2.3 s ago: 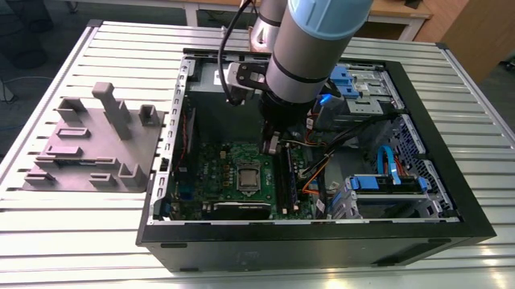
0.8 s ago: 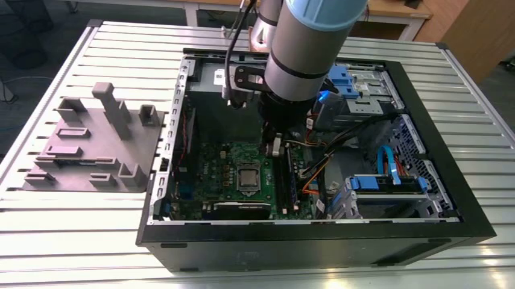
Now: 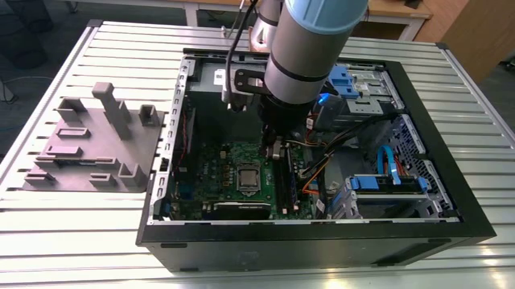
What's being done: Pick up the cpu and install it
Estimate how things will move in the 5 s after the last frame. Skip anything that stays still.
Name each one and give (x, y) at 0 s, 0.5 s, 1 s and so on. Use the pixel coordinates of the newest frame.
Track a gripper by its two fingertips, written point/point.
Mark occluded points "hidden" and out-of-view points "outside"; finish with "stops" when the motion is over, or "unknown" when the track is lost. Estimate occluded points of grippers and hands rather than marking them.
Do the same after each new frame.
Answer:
gripper: (267, 156)/(267, 156) (267, 156)/(267, 157) (267, 157)/(267, 158) (267, 159)/(267, 159) (267, 162)/(267, 163) (267, 166)/(267, 166) (267, 169)/(267, 169) (267, 172)/(267, 172) (266, 174)/(266, 175) (266, 177)/(266, 177) (266, 179)/(266, 179)

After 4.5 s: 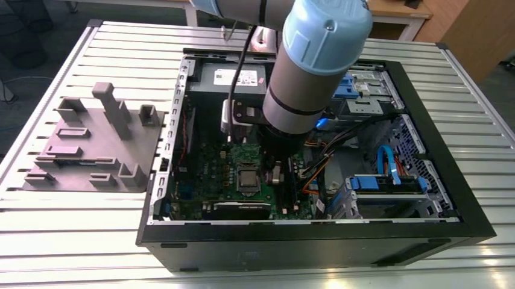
gripper: (266, 177)/(266, 177) (266, 179)/(266, 179) (266, 181)/(266, 182) (266, 184)/(266, 184) (266, 185)/(266, 186) (266, 188)/(266, 188) stops

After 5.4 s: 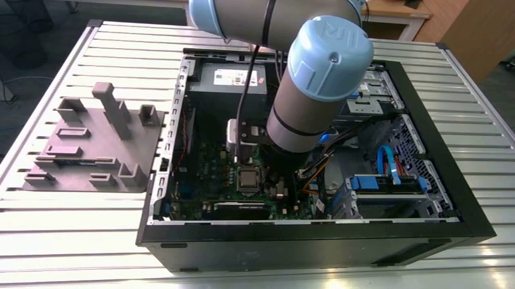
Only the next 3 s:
gripper: (269, 188)/(269, 189) (269, 188)/(269, 189) (269, 188)/(269, 189) (270, 185)/(270, 185) (271, 180)/(271, 180) (272, 175)/(272, 176) (272, 175)/(272, 175)

